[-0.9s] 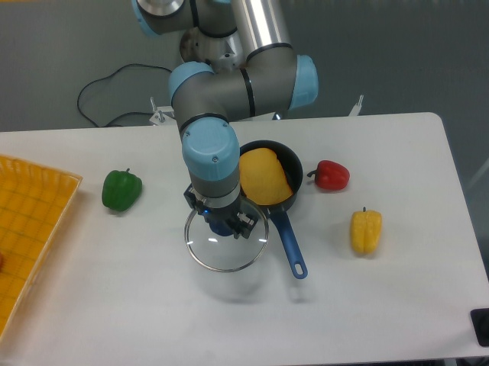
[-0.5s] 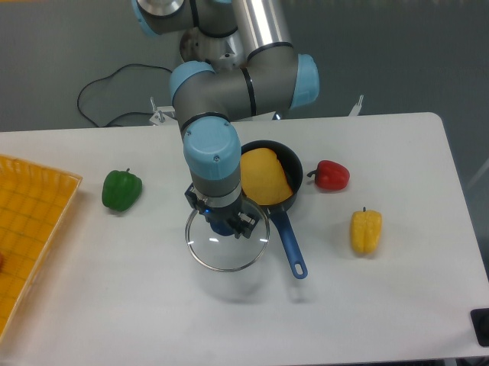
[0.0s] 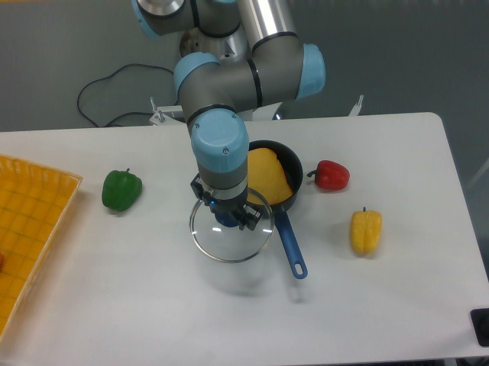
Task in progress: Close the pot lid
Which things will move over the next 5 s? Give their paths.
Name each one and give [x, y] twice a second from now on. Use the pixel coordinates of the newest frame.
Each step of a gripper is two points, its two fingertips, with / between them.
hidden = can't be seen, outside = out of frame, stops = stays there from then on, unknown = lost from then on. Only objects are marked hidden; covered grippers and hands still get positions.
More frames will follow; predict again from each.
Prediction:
glass pot lid with blue knob: [231, 225] [235, 216] [244, 200] [252, 185] [255, 174] [257, 171] [262, 171] stops
gripper: [240, 222]/[220, 210] [242, 215]/[224, 202] [253, 196]/[237, 181] [259, 185]/[244, 169] [260, 172]/[247, 156] [261, 171]/[249, 155] [267, 170]/[256, 153] [267, 171]/[256, 154] stops

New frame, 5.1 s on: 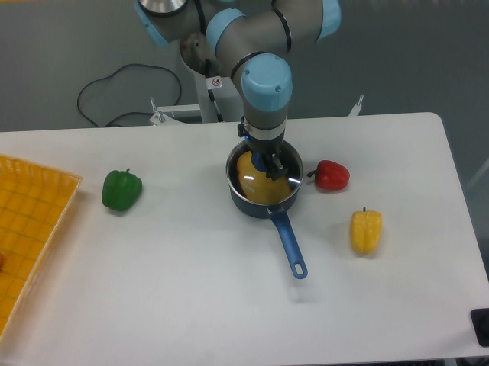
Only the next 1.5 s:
gripper: [270, 173]/[257, 153] [272, 176]/[257, 151] [278, 181]/[258, 149] [298, 186]/[275, 155]

